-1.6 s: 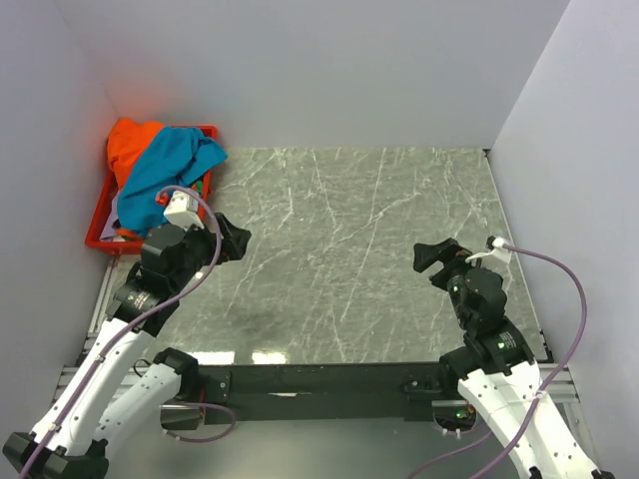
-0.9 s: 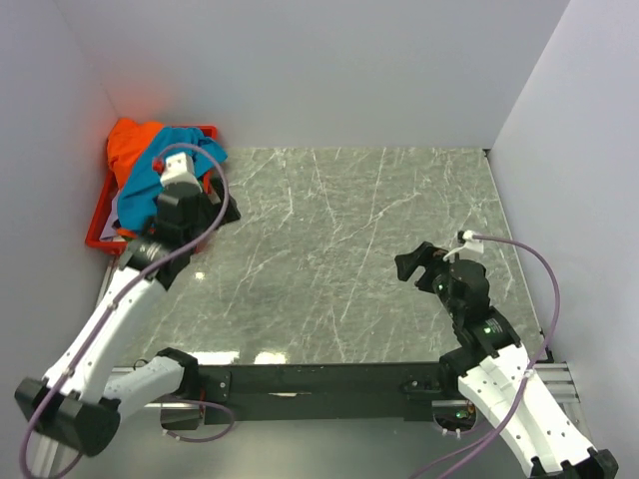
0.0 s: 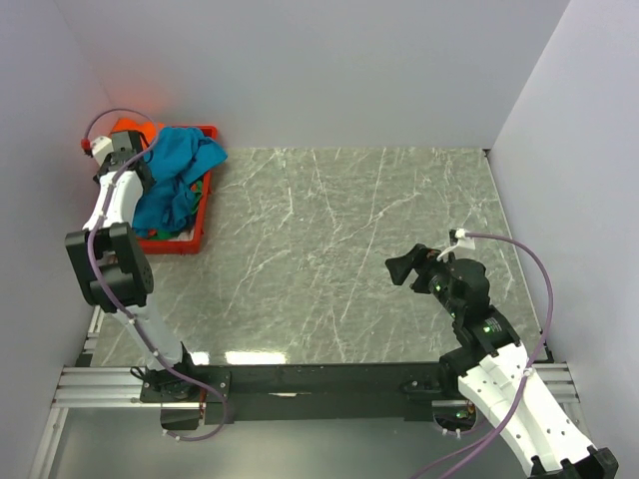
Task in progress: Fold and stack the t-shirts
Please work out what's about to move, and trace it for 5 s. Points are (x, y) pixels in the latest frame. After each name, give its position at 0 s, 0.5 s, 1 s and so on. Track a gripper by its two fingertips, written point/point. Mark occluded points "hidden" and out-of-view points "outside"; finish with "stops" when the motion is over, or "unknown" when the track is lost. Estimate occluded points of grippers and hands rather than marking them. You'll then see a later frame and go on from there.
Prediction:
teal t-shirt: (166, 178) (175, 177) (186, 177) (234, 208) (279, 245) (306, 265) (306, 265) (306, 265) (306, 265) (307, 265) (312, 265)
robot's left gripper: (126, 203)/(140, 190) (137, 183)/(137, 183) (185, 136)/(185, 136) (260, 137)/(260, 137) (277, 173)/(277, 173) (259, 208)/(275, 203) (291, 281)/(306, 283) (333, 258)/(349, 263) (341, 258)/(356, 266) (347, 261)/(347, 261) (304, 204)/(304, 204)
robot's right gripper: (387, 260)/(413, 265) (387, 261)/(412, 265) (388, 253)/(414, 258) (392, 241)/(418, 246) (377, 243)/(398, 249) (366, 287)/(383, 291) (365, 294)/(382, 299) (371, 300)/(379, 302) (374, 305)/(374, 305) (375, 304)/(375, 304) (383, 280)/(383, 280)

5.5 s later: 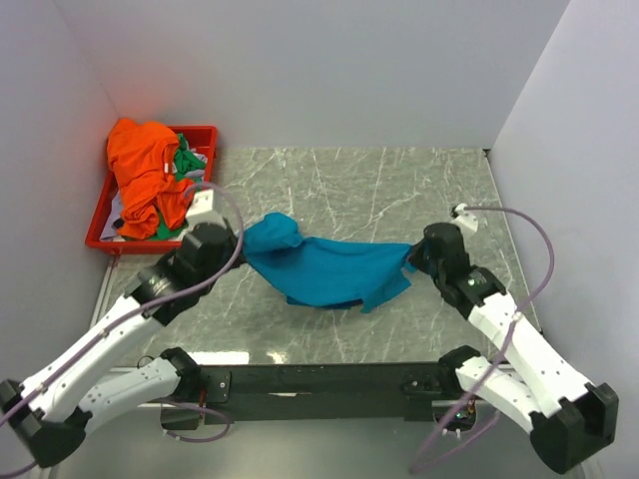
robot's left gripper: (242, 241)/(242, 241) (240, 283)/(240, 283) (240, 277)/(240, 277) (235, 275)/(235, 275) stops
robot's right gripper: (413, 249)/(413, 249) (408, 239)/(424, 246) (416, 278)/(430, 286) (415, 262)/(415, 262) (376, 222)/(381, 224) (405, 229)/(421, 237) (402, 250)/(416, 257) (403, 254)/(406, 257) (409, 264)/(417, 269) (410, 257)/(420, 263) (413, 263)/(413, 263)

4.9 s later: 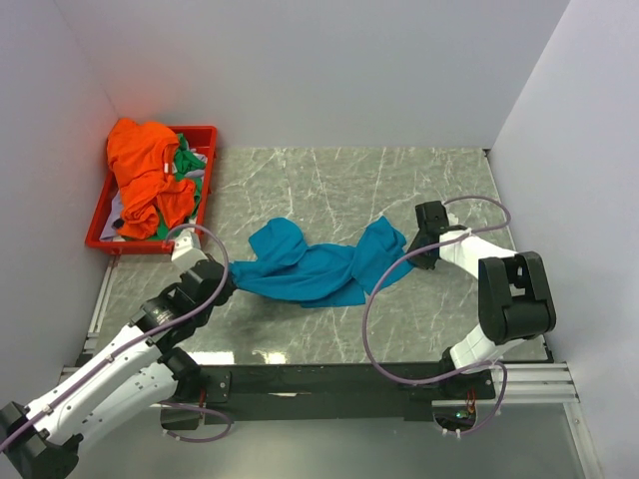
teal t-shirt: (323, 265) (329, 258) (361, 238) (368, 243) (332, 171) (355, 113) (319, 200) (311, 224) stops
robot's left gripper: (230, 273)/(230, 273) (229, 253)/(229, 253) (199, 194)/(199, 194) (193, 147)/(193, 147) (212, 82)/(212, 82) (191, 69)/(191, 69) (222, 254)/(227, 247) (208, 248)/(213, 241) (236, 253)/(240, 248) (241, 221)/(244, 217) (236, 214)/(239, 212)
robot's right gripper: (411, 262)/(415, 264) (423, 235)/(423, 235) (504, 161)/(504, 161) (525, 132)/(525, 132) (449, 46)/(449, 46) (495, 80)/(495, 80) (419, 274)/(428, 283) (418, 244)/(430, 256) (420, 204)/(431, 215) (405, 220)/(412, 228) (407, 231)/(412, 237)

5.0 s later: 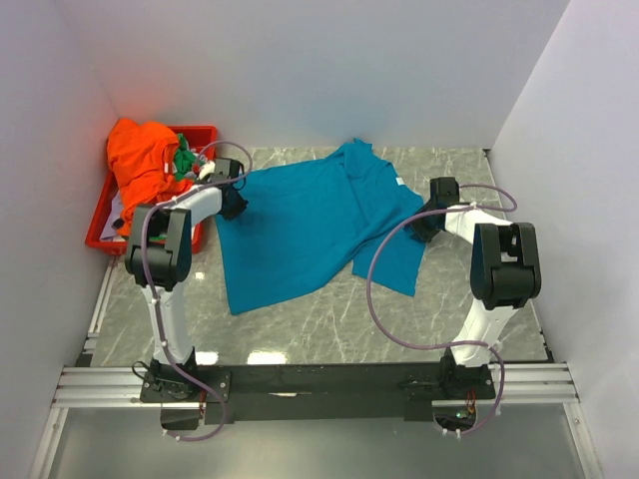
teal t-shirt: (310, 226) (315, 226) (325, 232) (329, 236) stops
robot's left gripper: (236, 215)/(239, 213) (237, 206)/(240, 204) (238, 204)/(241, 202) (240, 204)/(248, 200) (238, 201)/(247, 195) (232, 225)/(241, 219) (234, 268)/(241, 262) (216, 282)/(223, 272) (212, 296)/(218, 286) stops
robot's right gripper: (406, 230)/(412, 236) (415, 247)/(418, 252) (420, 274)/(423, 279) (421, 239)/(428, 246) (404, 192)/(410, 196) (416, 194)/(420, 198) (422, 188)/(427, 193) (426, 194)/(434, 201) (428, 254)/(436, 262) (431, 274)/(440, 282) (433, 276)/(441, 285)

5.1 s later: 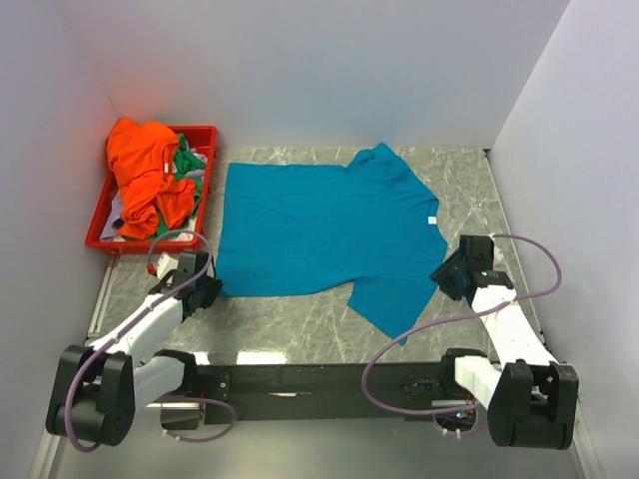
teal t-shirt: (332, 235) (332, 235) (332, 235) (332, 235) (332, 235) (332, 235) (332, 235) (333, 236) (333, 236) (333, 228) (332, 220)
robot's left gripper: (216, 293)/(219, 287) (218, 287)/(218, 287) (217, 288)/(217, 288) (215, 288)/(215, 288) (215, 288)/(215, 288) (215, 287)/(215, 287) (213, 287)/(213, 287) (207, 286)/(207, 286) (210, 265)/(210, 265) (221, 245)/(221, 245) (220, 233)/(220, 233)
robot's right gripper: (433, 278)/(441, 286) (429, 292)/(437, 300) (427, 286)/(434, 294) (404, 308)/(412, 317) (402, 331)/(412, 339) (396, 330)/(404, 334) (402, 321)/(402, 321) (415, 327)/(415, 327) (410, 295)/(410, 295) (400, 249)/(400, 249) (406, 224)/(406, 224)

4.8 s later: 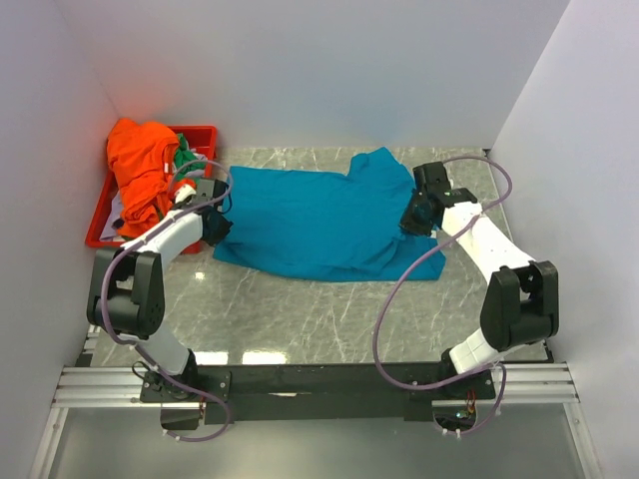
robot's left gripper: (221, 237)/(221, 237) (216, 233)/(216, 233) (214, 228)/(214, 228) (219, 221)/(219, 221) (215, 226)/(229, 214) (228, 242)/(236, 235) (229, 247)/(236, 241) stops
robot's right gripper: (404, 231)/(404, 231) (409, 220)/(409, 220) (413, 214)/(413, 214) (417, 211)/(417, 211) (412, 216)/(419, 221) (377, 244)/(384, 248) (370, 243)/(378, 248) (372, 246)/(372, 246) (367, 223)/(367, 223) (357, 216)/(357, 216) (351, 209)/(359, 212)

